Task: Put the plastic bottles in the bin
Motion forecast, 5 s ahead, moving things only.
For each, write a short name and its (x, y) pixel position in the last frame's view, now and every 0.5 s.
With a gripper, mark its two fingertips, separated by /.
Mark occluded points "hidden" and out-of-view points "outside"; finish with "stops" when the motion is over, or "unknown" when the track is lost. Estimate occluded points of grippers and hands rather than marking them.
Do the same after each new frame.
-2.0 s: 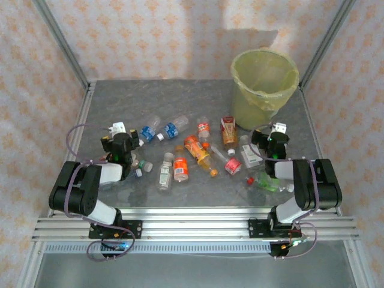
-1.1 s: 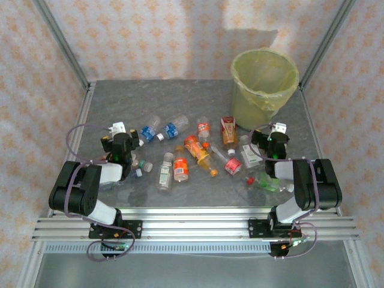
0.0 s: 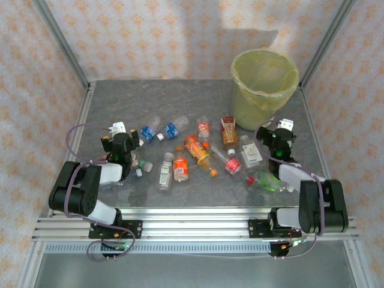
clear bottle with purple label: (118, 179) (118, 179) (118, 179) (118, 179) (118, 179) (118, 179) (118, 179) (119, 180) (119, 185) (116, 178) (129, 157)
robot's left gripper: (109, 136)/(130, 131) (99, 124)/(122, 117) (94, 139)/(114, 126) (101, 164)/(119, 147) (100, 167)/(119, 153) (108, 186)/(120, 165) (112, 186)/(119, 165) (114, 192)/(121, 172) (115, 195)/(120, 179) (114, 191)/(117, 180) (109, 162)/(112, 151)
robot's right gripper: (265, 127)/(286, 133) (274, 130)/(295, 140) (273, 129)/(294, 141) (261, 147)/(282, 157) (259, 148)/(280, 159) (259, 148)/(280, 157) (257, 148)/(278, 158) (257, 148)/(278, 158) (257, 148)/(279, 157) (258, 146)/(279, 156) (251, 140)/(270, 149)

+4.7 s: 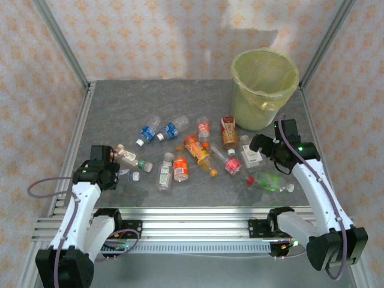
clear bottle with purple label: (115, 175) (139, 146) (163, 117) (175, 104) (189, 93) (220, 68) (245, 48) hidden hidden hidden hidden
robot's left gripper: (112, 181)/(114, 170) (122, 145)/(127, 135) (163, 105)/(171, 97) (176, 108)/(184, 101) (179, 112)/(191, 103) (147, 91)/(162, 76) (116, 97)/(134, 82) (107, 104)/(126, 89) (104, 111)/(124, 96) (101, 117)/(122, 102) (100, 122)/(121, 108)
robot's right gripper: (256, 145)/(276, 155) (237, 137)/(256, 143) (190, 128)/(208, 126) (176, 122)/(191, 118) (177, 121)/(187, 118) (191, 112)/(202, 110) (240, 57)/(252, 60) (250, 57)/(262, 60) (250, 78)/(261, 80) (242, 91)/(253, 92) (236, 94)/(250, 96)

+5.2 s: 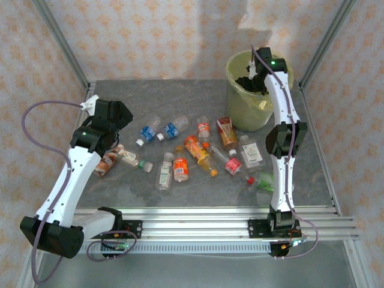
brown coffee bottle: (107, 162) (107, 162) (107, 162) (107, 162) (107, 162) (107, 162) (111, 162) (107, 146) (105, 129) (136, 109) (169, 96)
robot's left gripper: (100, 126)/(121, 111) (94, 146)/(112, 130) (101, 176)/(106, 154) (104, 178)/(100, 156) (104, 177)/(98, 156) (104, 177)/(98, 157) (104, 176)/(101, 162) (99, 163)/(95, 149) (92, 146)/(89, 131) (117, 118)/(120, 103) (158, 87)/(168, 78)
robot's right gripper: (236, 94)/(252, 96) (245, 86)/(267, 88) (258, 82)/(282, 85) (260, 80)/(284, 84) (258, 81)/(282, 85) (256, 81)/(280, 85) (252, 83)/(276, 86) (248, 85)/(271, 87) (246, 82)/(270, 84) (226, 87)/(247, 91) (190, 107)/(207, 105)

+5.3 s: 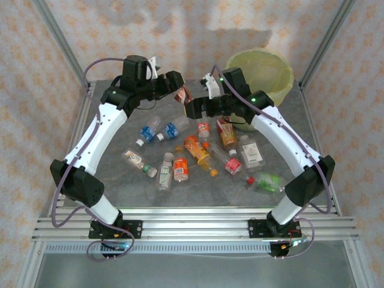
brown coffee bottle: (183, 96) (198, 85) (212, 74) (226, 68) (239, 66) (250, 64) hidden hidden hidden hidden hidden
robot's left gripper: (172, 87)/(182, 80) (176, 88)/(188, 83) (150, 80)/(170, 71) (126, 101)/(148, 90) (121, 110)/(143, 99) (117, 121)/(139, 111) (117, 132)/(138, 121) (118, 143)/(139, 131) (121, 162)/(140, 149) (127, 168)/(144, 154) (125, 166)/(141, 152)
robot's right gripper: (185, 111)/(200, 108) (184, 111)/(189, 110) (196, 107)/(202, 105) (242, 61)/(250, 62) (246, 72)/(253, 73) (247, 84)/(254, 85) (247, 86)/(259, 87) (247, 86)/(263, 88) (251, 78)/(275, 81) (249, 78)/(274, 82) (240, 88)/(264, 89)

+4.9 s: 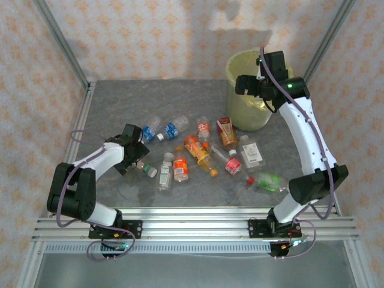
clear bottle with green neck band: (139, 162) (139, 163) (139, 160) (143, 137) (151, 127) (154, 125) (176, 105) (202, 81) (247, 47) (249, 52) (250, 67)
robot's left gripper: (125, 167)/(141, 153) (128, 160)/(139, 150) (127, 155)/(135, 147) (131, 131)/(138, 122) (141, 118)/(149, 110) (144, 114)/(153, 106) (137, 115)/(153, 99) (106, 116)/(121, 97) (107, 118)/(124, 99) (109, 121)/(127, 104) (112, 122)/(130, 106)
robot's right gripper: (242, 85)/(266, 87) (222, 99)/(246, 99) (203, 119)/(225, 118) (175, 133)/(193, 129) (158, 134)/(173, 132) (154, 135)/(161, 134) (160, 135)/(165, 134) (198, 103)/(206, 102) (242, 67)/(252, 68) (244, 68)/(252, 69) (243, 82)/(250, 84)

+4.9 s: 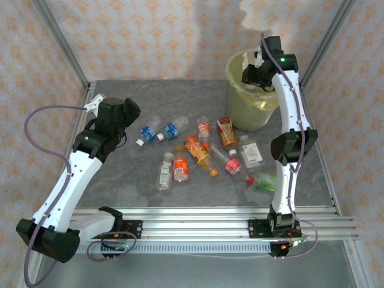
clear bottle with green neck band: (251, 65) (245, 74) hidden hidden hidden hidden hidden hidden hidden hidden hidden
clear bottle with blue label: (149, 130) (149, 130) (149, 130) (149, 130) (149, 130) (149, 130) (148, 130) (144, 130) (143, 129) (145, 119) (167, 115)
robot's left gripper: (112, 122)/(130, 105) (112, 124)/(131, 108) (114, 125)/(132, 109) (119, 127)/(139, 113) (126, 134)/(147, 124) (133, 122)/(154, 122) (136, 130)/(156, 131) (131, 132)/(151, 129) (136, 136)/(151, 133) (135, 128)/(149, 125) (162, 116)/(174, 118)
robot's right gripper: (245, 80)/(252, 82) (240, 91)/(246, 93) (236, 92)/(249, 94) (242, 84)/(257, 87) (248, 79)/(271, 83) (256, 84)/(280, 90) (257, 85)/(281, 91) (250, 86)/(274, 91) (247, 85)/(271, 90) (241, 88)/(263, 93) (225, 86)/(243, 92)

